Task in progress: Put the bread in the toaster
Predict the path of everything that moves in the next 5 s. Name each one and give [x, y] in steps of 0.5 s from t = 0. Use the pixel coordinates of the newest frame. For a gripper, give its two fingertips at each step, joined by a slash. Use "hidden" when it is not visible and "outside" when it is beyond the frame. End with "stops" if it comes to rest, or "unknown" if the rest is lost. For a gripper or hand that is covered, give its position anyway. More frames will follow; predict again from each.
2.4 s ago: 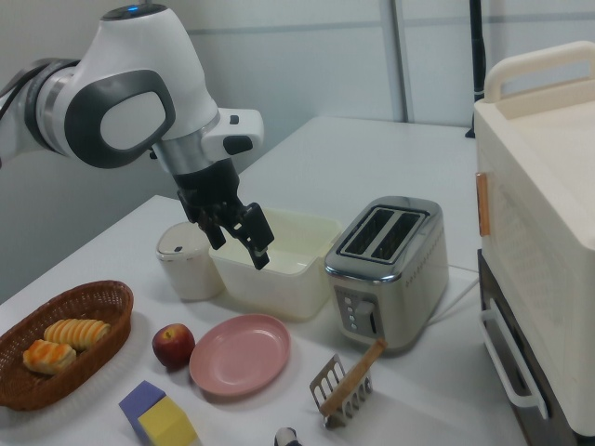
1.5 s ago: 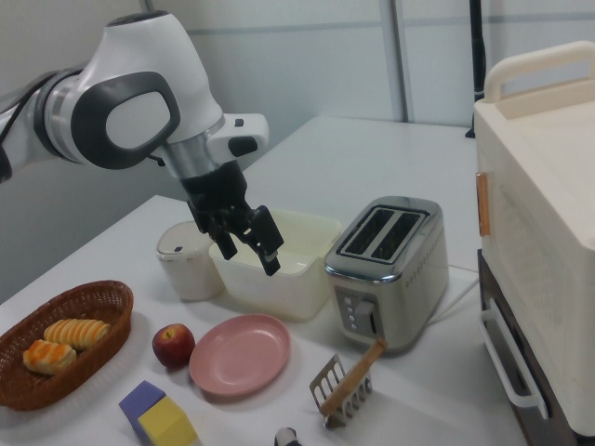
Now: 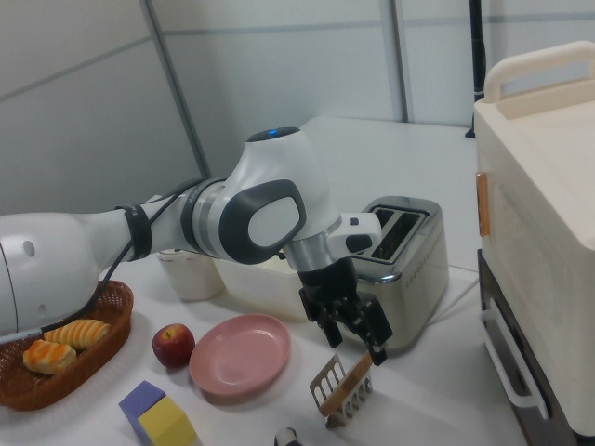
slice of bread: [352, 382] [352, 382] [355, 382] [364, 384] [354, 346] [344, 309] [341, 269] [339, 229] [341, 199] [353, 202] [366, 209]
gripper: [380, 362]/[340, 346] [380, 381]/[340, 364] [383, 395]/[344, 377] [377, 393]/[366, 388] [371, 377]/[366, 375] [332, 296]/[329, 296] [310, 261]/[306, 261] [312, 225]/[309, 225] [332, 209]/[329, 209] [346, 210]/[343, 210] [356, 214]/[353, 213]

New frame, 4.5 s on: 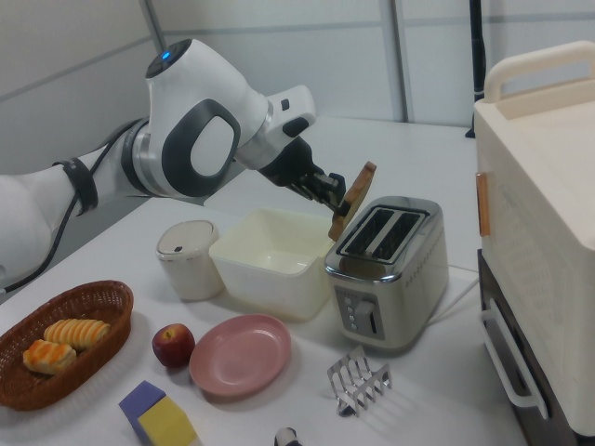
slice of bread: [352, 202] [365, 208] [374, 217] [377, 220] [379, 220] [387, 229] [395, 239] [400, 244] stops
gripper: [346, 210]/[343, 210] [356, 213]/[352, 213] [370, 229]/[367, 228] [372, 231]/[369, 231] [374, 229]/[371, 228] [372, 233]/[369, 233] [381, 232]/[354, 230] [379, 230]/[343, 225] [372, 230]/[337, 223] [351, 228]/[317, 220] [346, 229]/[312, 220]

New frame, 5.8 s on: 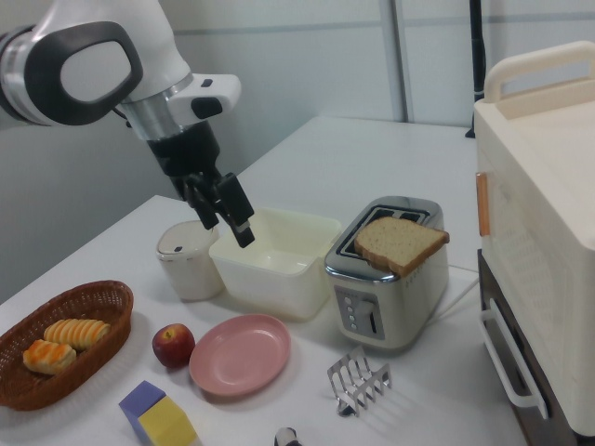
gripper: [248, 243]/[216, 227] [243, 248]/[210, 230] [252, 250]/[219, 232] [303, 237]/[273, 218] [350, 246]/[318, 230] [366, 229]/[334, 215] [380, 226]/[346, 215] [385, 232]/[351, 223] [384, 233]/[350, 225] [382, 241]/[348, 235] [384, 246]/[350, 240]

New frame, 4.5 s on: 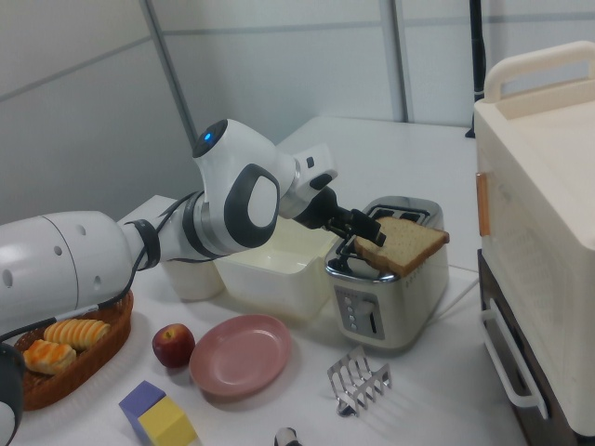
slice of bread: [400, 244] [401, 243] [403, 243] [404, 241] [376, 220] [348, 199] [326, 185] [327, 193] [327, 200] [331, 203] [339, 201]
gripper: [382, 241]/[348, 234] [384, 246]/[350, 240] [382, 244]/[367, 242] [380, 243]/[374, 242] [378, 213]/[373, 212] [362, 177]/[356, 176] [299, 167]/[294, 165] [295, 190]/[290, 187] [310, 190]/[305, 185] [317, 189]/[312, 185] [326, 190]/[321, 185]

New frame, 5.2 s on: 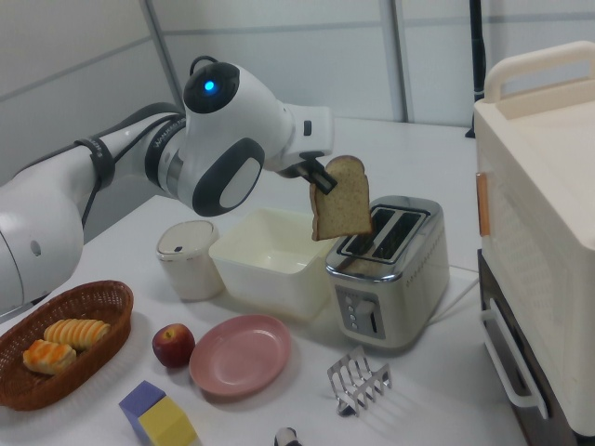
slice of bread: [341, 200] [346, 199] [351, 199] [355, 198] [353, 198] [351, 197] [351, 199] [354, 202] [357, 206] [361, 206] [365, 207]
gripper: [328, 184]/[323, 179] [342, 187]/[337, 183] [340, 189]/[335, 185] [339, 184]/[334, 180] [337, 181]/[331, 177] [334, 182]/[328, 178] [335, 186]/[330, 182] [339, 191]/[333, 187] [344, 192]/[339, 188] [352, 193]/[347, 187] [360, 195]/[354, 190]

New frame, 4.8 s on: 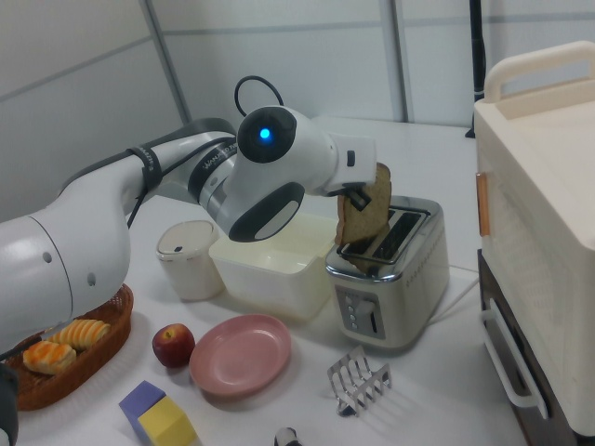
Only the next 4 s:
slice of bread: [363, 205] [366, 209] [369, 211] [372, 209] [372, 218] [370, 233] stops
gripper: [357, 192]/[352, 187] [361, 199]/[356, 195] [364, 197]/[358, 192] [368, 192]/[363, 188] [376, 201]/[357, 186] [382, 202]/[343, 175] [288, 210]/[240, 197] [234, 243]/[193, 239] [235, 261]/[198, 246]

